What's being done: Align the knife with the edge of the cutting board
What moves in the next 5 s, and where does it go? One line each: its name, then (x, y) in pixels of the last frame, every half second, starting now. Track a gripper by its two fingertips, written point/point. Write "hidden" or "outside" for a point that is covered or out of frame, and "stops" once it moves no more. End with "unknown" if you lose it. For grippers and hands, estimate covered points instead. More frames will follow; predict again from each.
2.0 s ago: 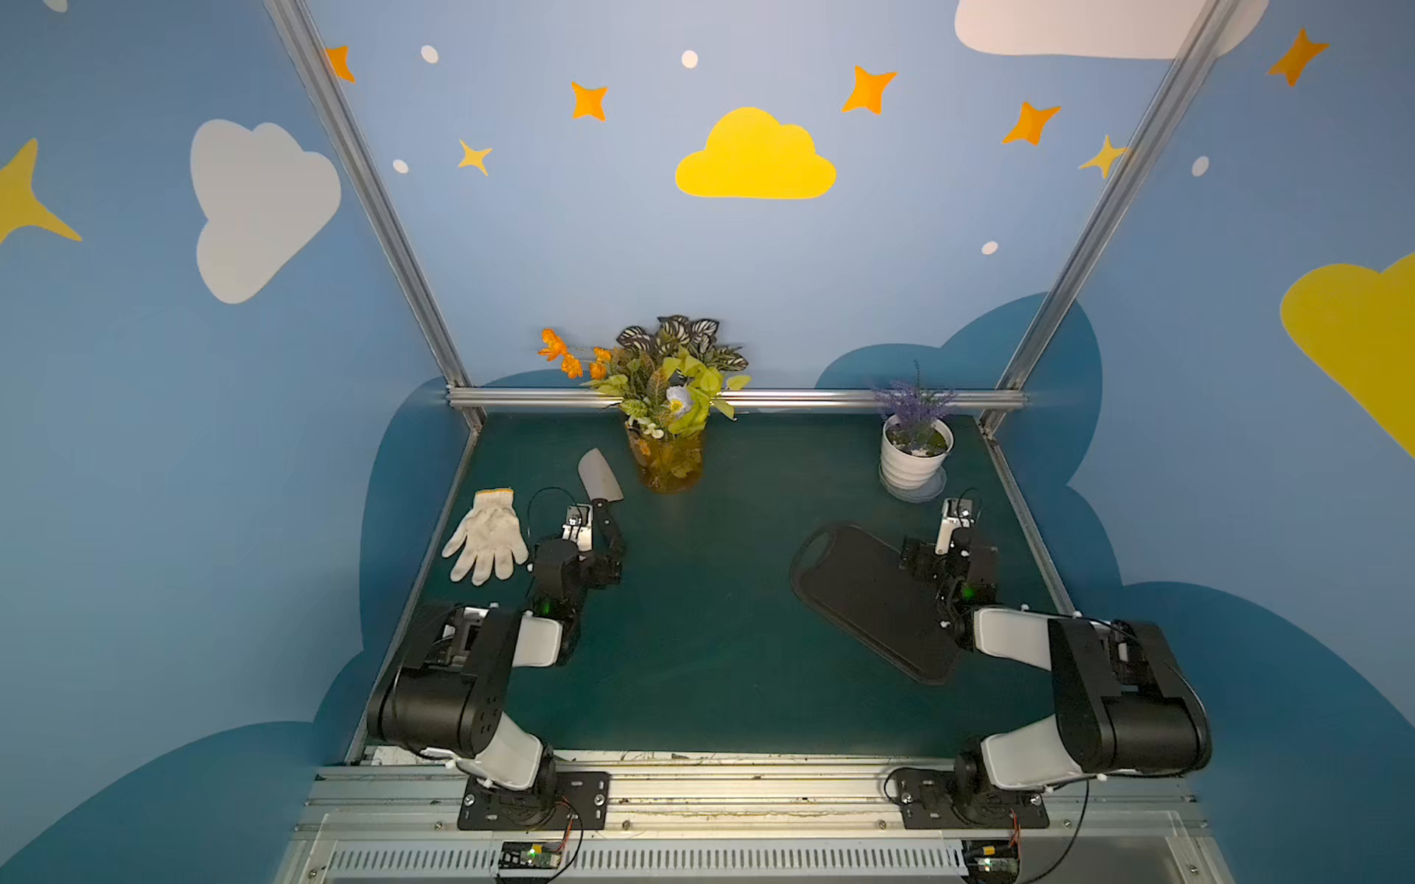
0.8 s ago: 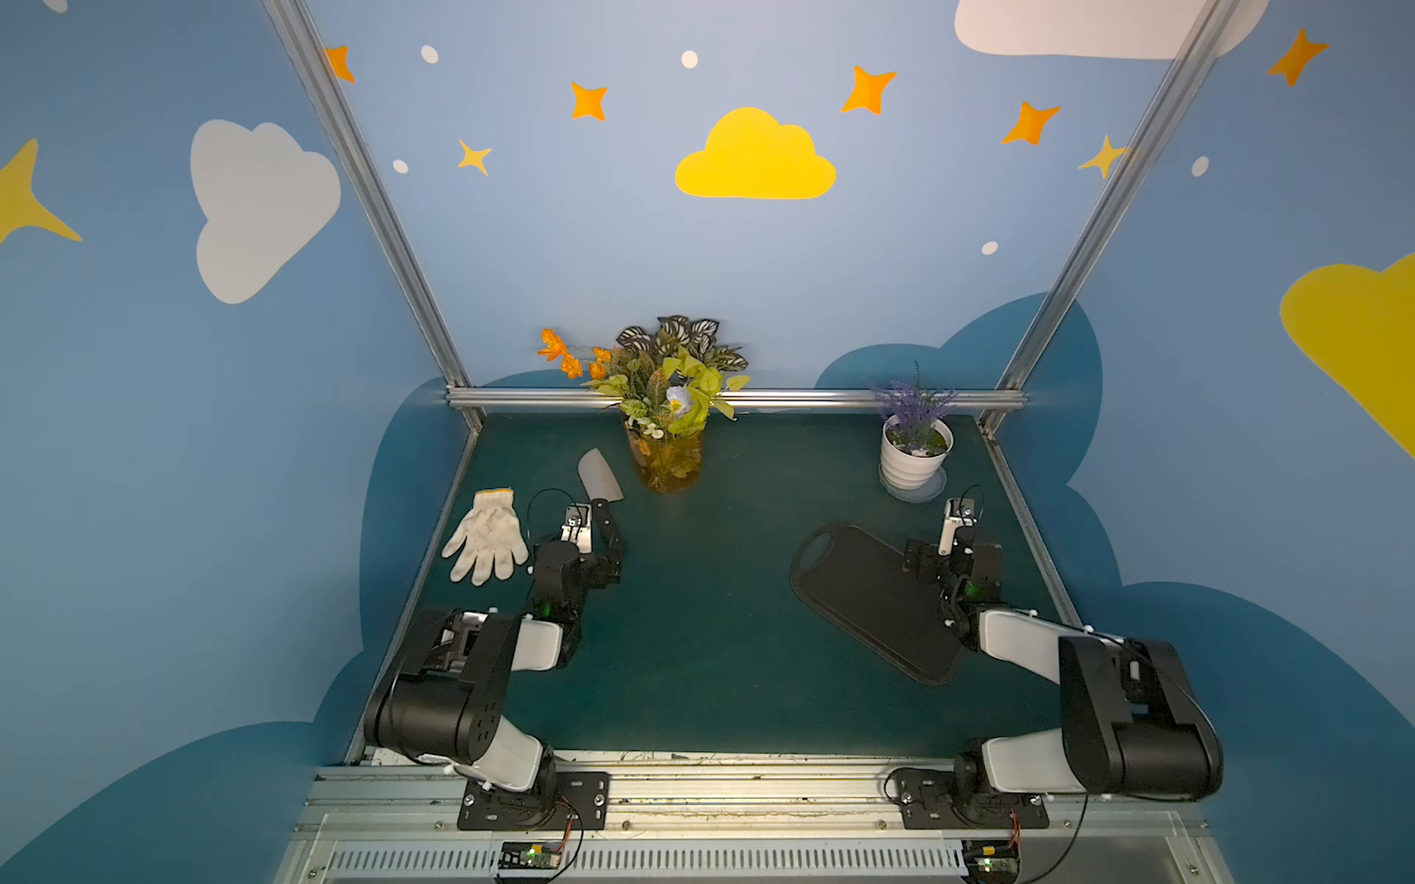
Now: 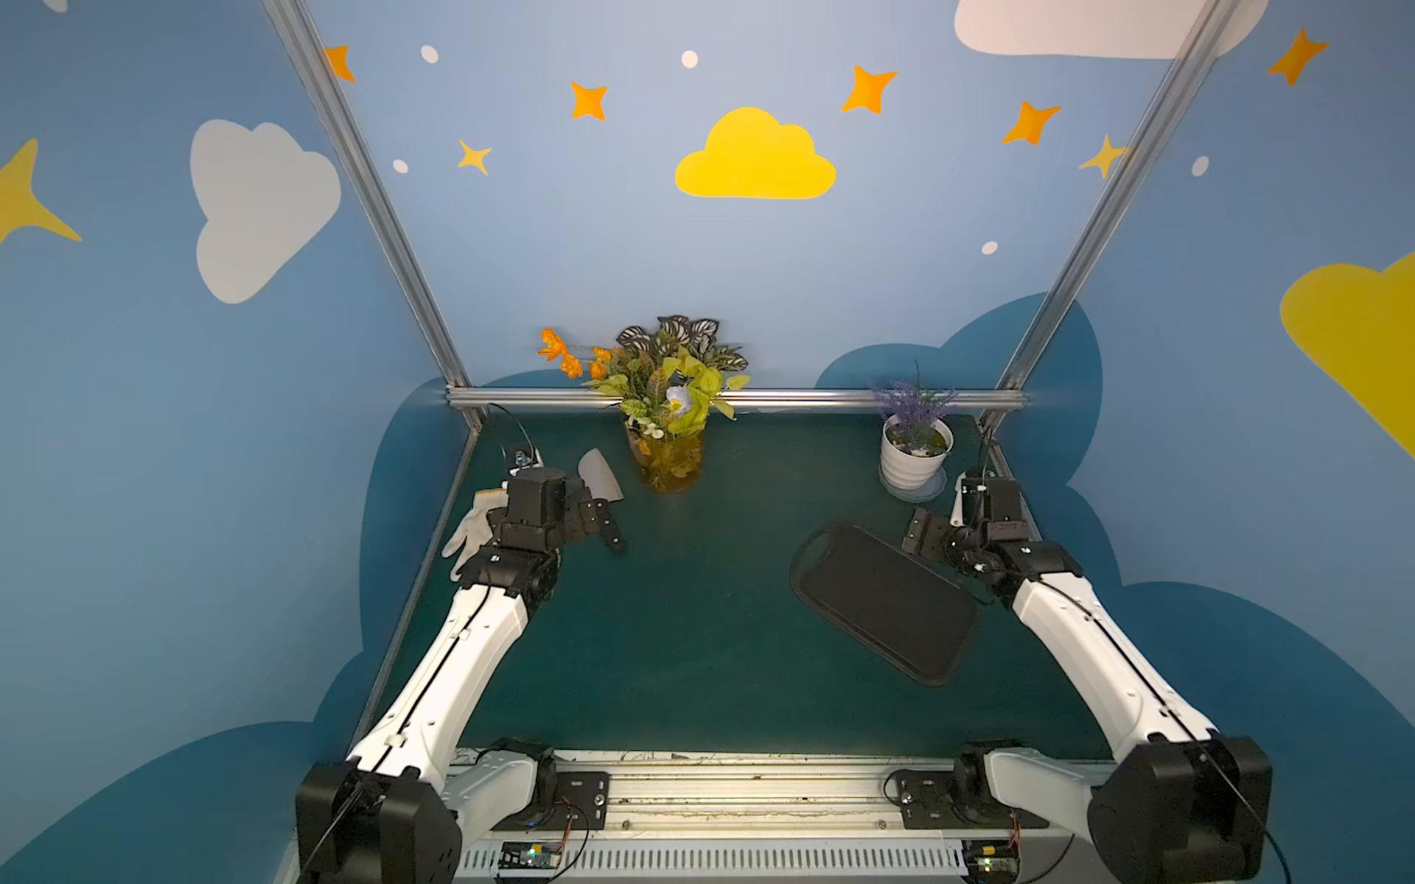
black cutting board: (884, 601) (884, 601) (884, 601) (884, 601) (884, 601) (884, 601) (877, 598) (863, 588) (855, 578) (849, 570) (831, 561)
left gripper: (588, 524)/(509, 530) (601, 564)/(526, 572) (707, 567)/(638, 561) (785, 555)/(726, 538) (816, 550)/(773, 526) (817, 552)/(791, 533) (798, 560)/(778, 544) (773, 570)/(748, 556) (775, 558)/(747, 547) (789, 541)/(765, 533) (781, 544)/(758, 533)
right gripper: (911, 546)/(975, 564) (880, 586)/(946, 601) (915, 614)/(971, 645) (931, 625)/(979, 666) (932, 625)/(976, 667) (929, 625)/(973, 667) (923, 620)/(967, 662) (914, 607)/(958, 647) (909, 585)/(949, 622) (900, 570)/(940, 603) (880, 561)/(922, 590)

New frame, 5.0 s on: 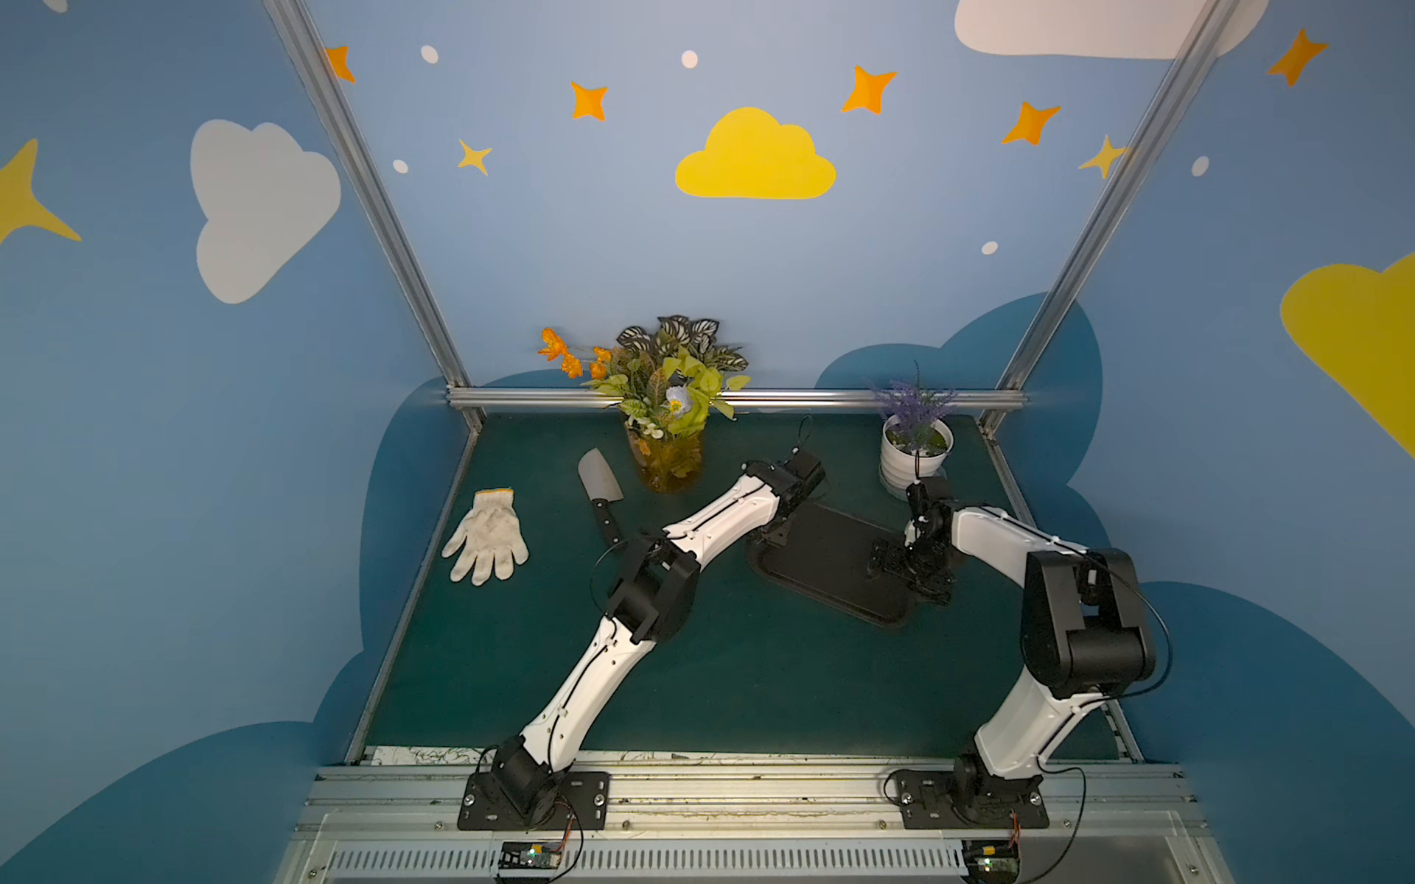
black cutting board: (831, 561) (825, 557) (815, 558) (806, 555) (801, 552) (799, 551) (797, 551) (793, 552) stops
left gripper: (781, 544)/(758, 533) (774, 541)/(750, 533) (757, 556)/(732, 547) (743, 568)/(719, 558) (738, 562)/(713, 553) (737, 544)/(712, 538) (741, 533)/(717, 529) (740, 540)/(716, 534) (727, 557)/(703, 550) (716, 575)/(694, 564) (721, 559)/(696, 553)
right gripper: (880, 561)/(922, 590) (876, 561)/(920, 590) (864, 563)/(909, 587) (851, 566)/(896, 584) (843, 569)/(890, 583) (841, 572)/(888, 583) stops

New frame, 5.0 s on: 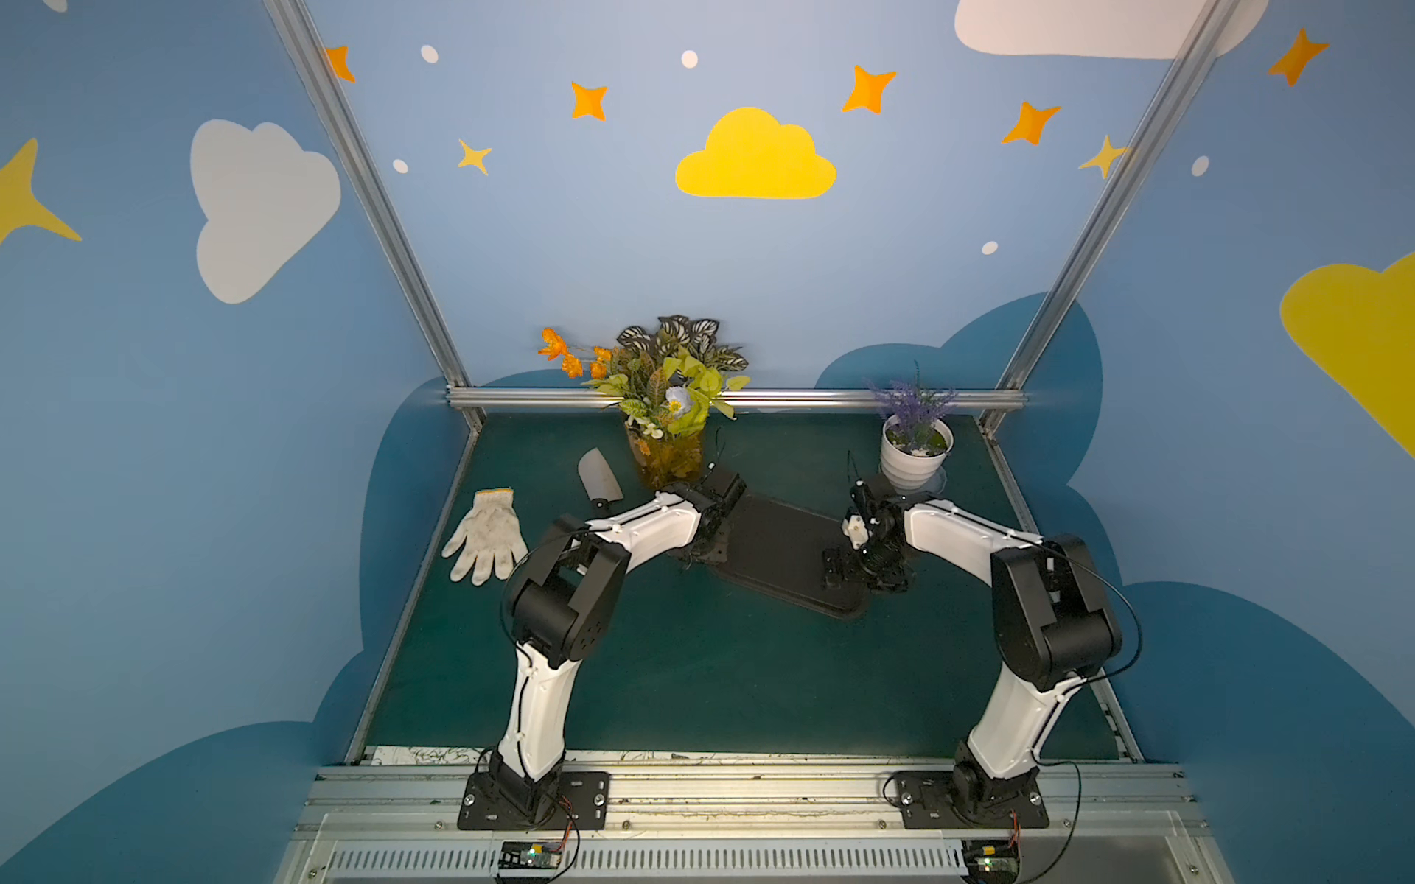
black cutting board: (783, 552) (783, 552) (781, 552) (776, 559) (775, 561) (774, 564) (774, 567) (776, 575) (776, 583) stops
left gripper: (721, 559)/(696, 552) (725, 539)/(701, 535) (721, 546)/(696, 539) (712, 566)/(690, 557) (714, 578)/(695, 566) (717, 589)/(699, 576) (719, 601)/(703, 586) (721, 614)/(705, 599) (717, 621)/(701, 606) stops
right gripper: (831, 572)/(880, 583) (831, 572)/(880, 583) (829, 572)/(878, 583) (827, 572)/(878, 583) (827, 572)/(877, 583) (827, 572)/(876, 582) (826, 575)/(875, 583) (823, 590)/(873, 592) (822, 602)/(873, 604) stops

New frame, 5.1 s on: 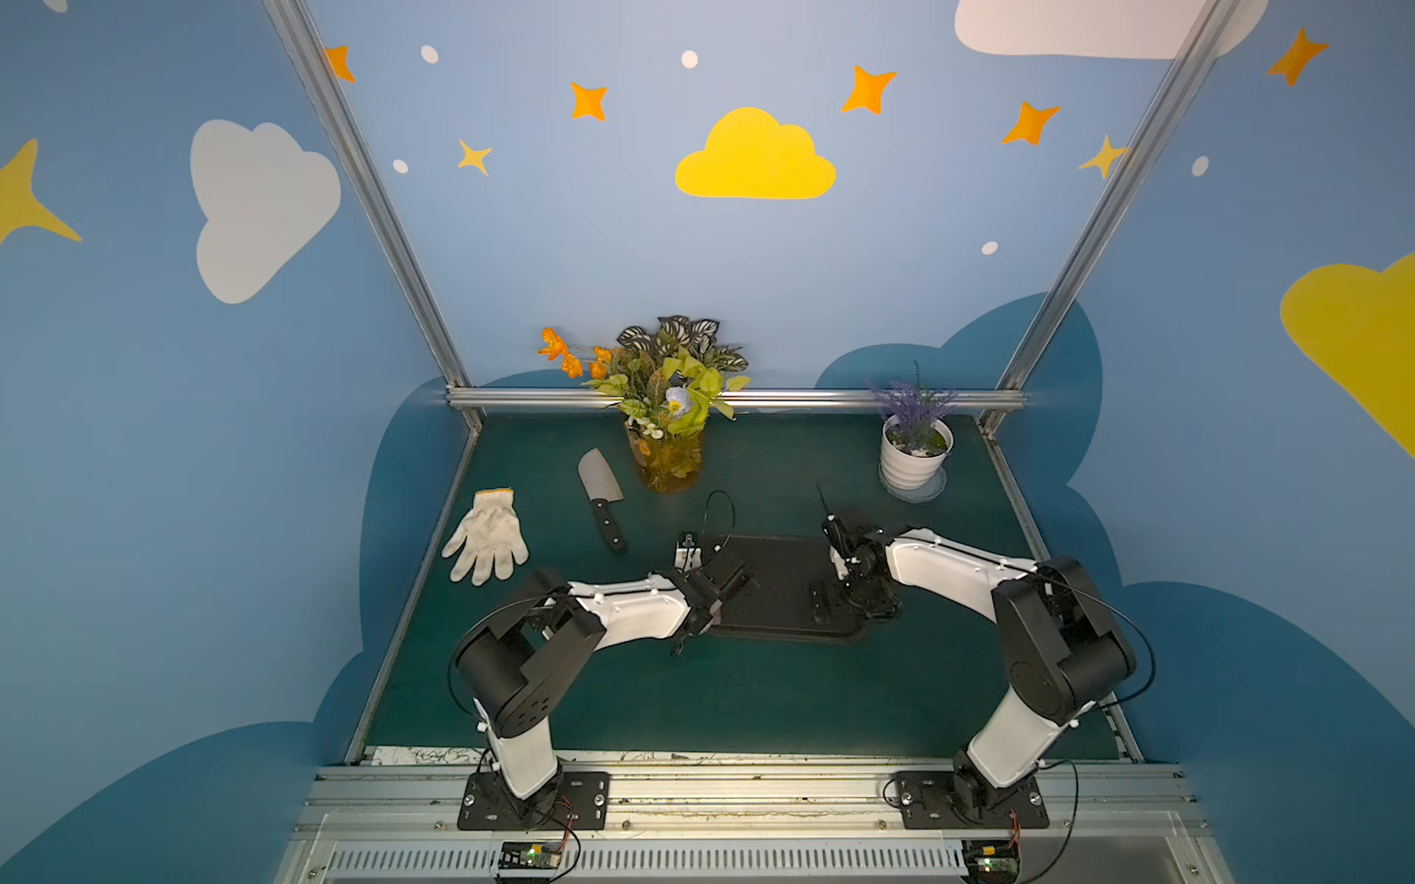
left gripper: (712, 628)/(696, 612) (712, 619)/(694, 606) (711, 622)/(682, 612) (704, 631)/(659, 627) (698, 614)/(649, 612) (696, 603)/(645, 602) (695, 592)/(642, 592) (697, 586)/(643, 586) (691, 597)/(636, 598) (699, 599)/(643, 603) (701, 602)/(648, 608)

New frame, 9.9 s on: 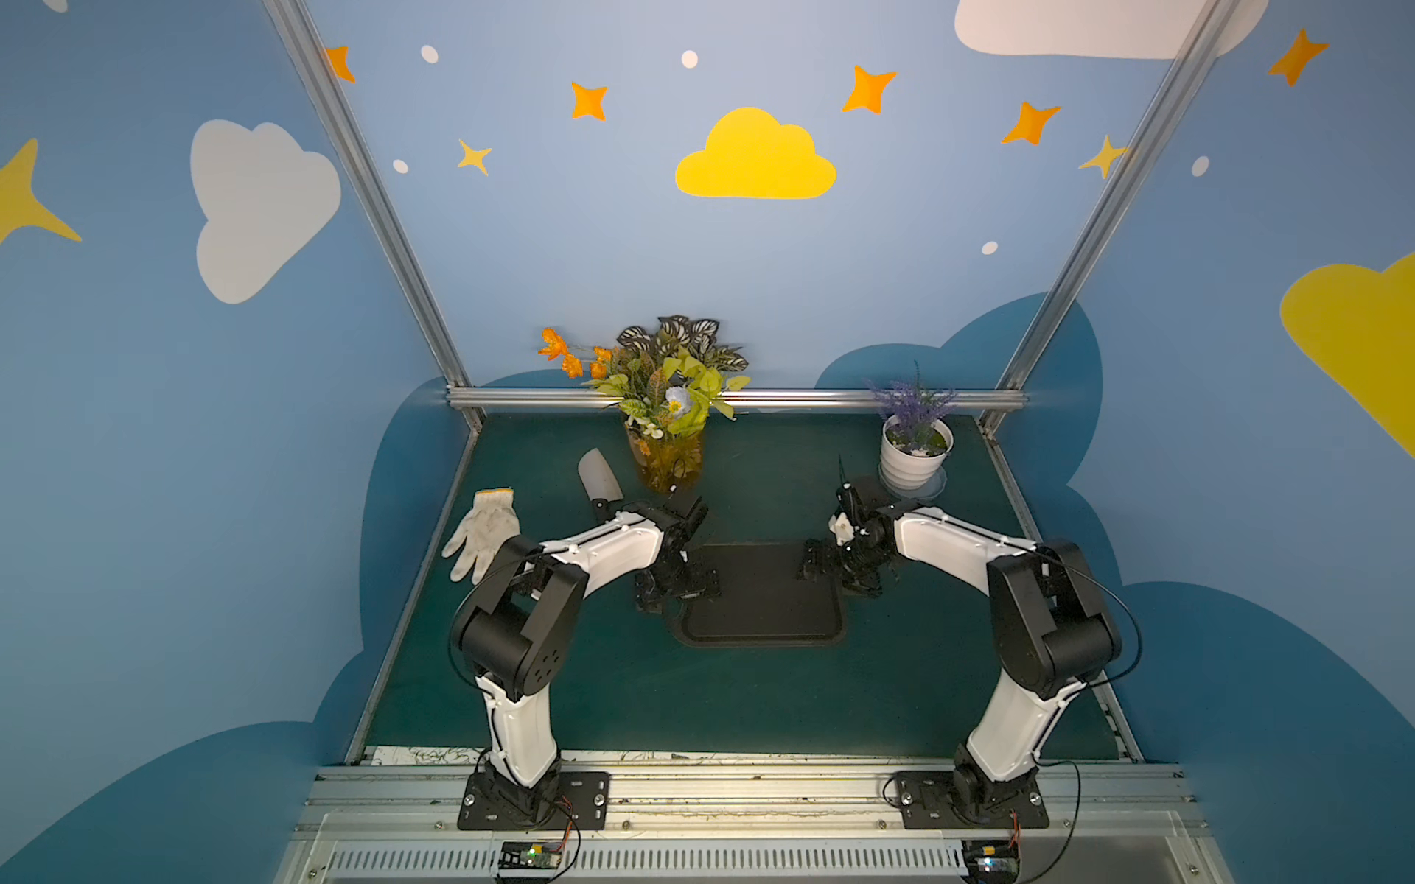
left gripper: (710, 590)/(650, 599) (712, 588)/(650, 597) (712, 588)/(650, 597) (712, 588)/(650, 597) (708, 581)/(647, 590) (687, 556)/(621, 568) (638, 518)/(577, 537) (632, 492)/(577, 505) (631, 507)/(581, 520) (627, 519)/(583, 529) (619, 526)/(580, 532)

